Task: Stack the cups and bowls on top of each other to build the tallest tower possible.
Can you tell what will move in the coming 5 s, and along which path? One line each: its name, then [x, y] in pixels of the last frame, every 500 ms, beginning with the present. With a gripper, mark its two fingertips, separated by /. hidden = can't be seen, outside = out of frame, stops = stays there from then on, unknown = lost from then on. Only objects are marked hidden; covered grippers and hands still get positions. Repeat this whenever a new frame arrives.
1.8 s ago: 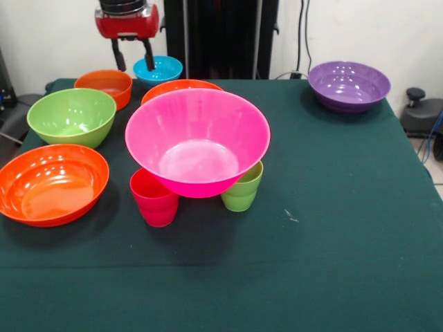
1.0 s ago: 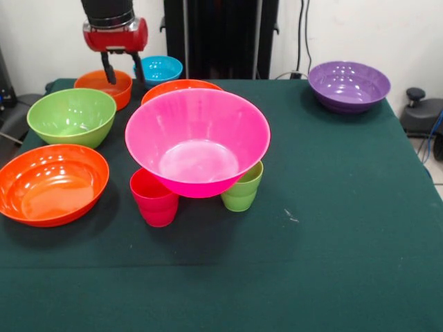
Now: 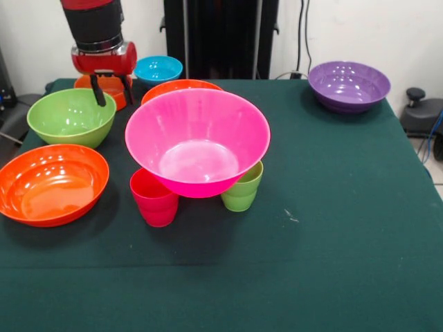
green bowl: [72, 118] [72, 118] [71, 118] [66, 119] [59, 118] [45, 92] [48, 68] [87, 61] [115, 49] [74, 29] [97, 31]
gripper: [127, 107]/[106, 106] [119, 114]/[99, 114] [120, 126]/[99, 125] [111, 129]/[107, 129] [98, 122]/[96, 122] [82, 87]/[82, 87] [90, 59]/[90, 59] [144, 59]/[144, 59] [168, 46]/[168, 46] [124, 23]/[124, 23] [153, 30]/[153, 30]

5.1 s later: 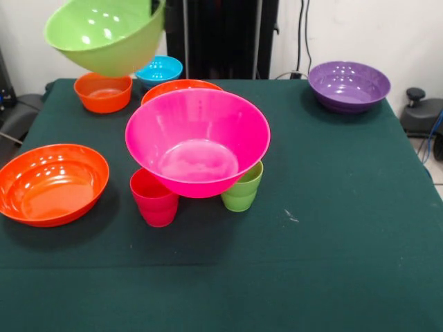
green bowl: [105, 32] [132, 22] [82, 3] [65, 9] [76, 15] [95, 30] [118, 53] [133, 63] [142, 60] [148, 61] [157, 66]
gripper: [166, 31]/[166, 31] [189, 18]/[189, 18] outside [122, 5]/[122, 5] [133, 17]/[133, 17] [155, 36]/[155, 36] [168, 63]/[168, 63] [182, 70]/[182, 70] [190, 65]/[190, 65] [199, 64]/[199, 64] [207, 71]/[207, 71]

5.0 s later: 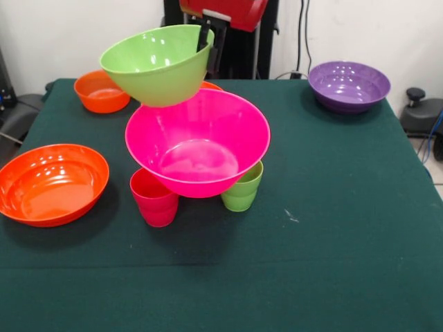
green bowl: [157, 66] [161, 72] [174, 81] [177, 85] [174, 83] [175, 83] [177, 91] [176, 108] [177, 121] [185, 125] [189, 123]
gripper: [207, 71]/[207, 71] [208, 79]/[208, 79] [221, 89]/[221, 89] [224, 94]/[224, 94] [219, 92]/[219, 92] [220, 91]/[220, 91] [222, 95]/[222, 95] [221, 115]/[221, 115] [223, 133]/[223, 133] [230, 134]/[230, 134] [232, 132]/[232, 132]

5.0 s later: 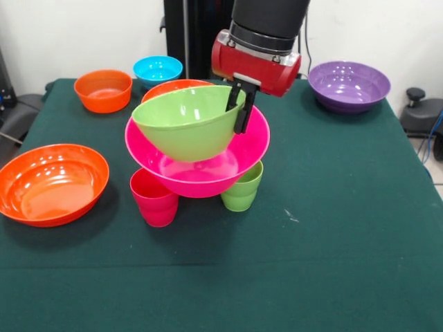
green bowl: [189, 123] [172, 118] [176, 106] [183, 107] [185, 107] [196, 143] [199, 151] stops
large pink bowl: [198, 142] [198, 142] [198, 142] [198, 142] [198, 142] [198, 149] [198, 151] [198, 151] [198, 151] [198, 151] [197, 155]
gripper: [232, 132]/[232, 132] [217, 126]/[217, 126] [222, 113]/[222, 113] [229, 114]/[229, 114] [230, 115]/[230, 115] [243, 120]/[217, 109] [244, 116]/[216, 105] [235, 89]/[207, 78] [173, 79]/[150, 69] [129, 92]/[108, 82] [135, 114]/[114, 104]

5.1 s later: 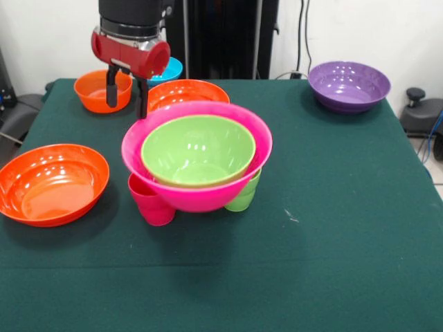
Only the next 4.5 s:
green bowl: [198, 154] [192, 158] [219, 153] [255, 250] [284, 268] [287, 268] [280, 270] [285, 269] stops
large pink bowl: [197, 156] [190, 160] [216, 153] [251, 234] [278, 250] [282, 250] [274, 252] [279, 251] stops
pink cup: [153, 196] [159, 200] [167, 203] [177, 228] [178, 247] [180, 243] [182, 234] stops
green cup: [239, 184] [240, 183] [239, 183] hidden hidden [252, 211] hidden [252, 211] stops
gripper: [137, 118]/[116, 109] [138, 127]/[117, 119] [141, 126]/[119, 118] [146, 118]/[122, 111] [145, 95]/[120, 87] [142, 88]/[117, 80] [147, 96]/[123, 88] [162, 113]/[137, 106] [171, 112]/[145, 105] [182, 81]/[155, 75]

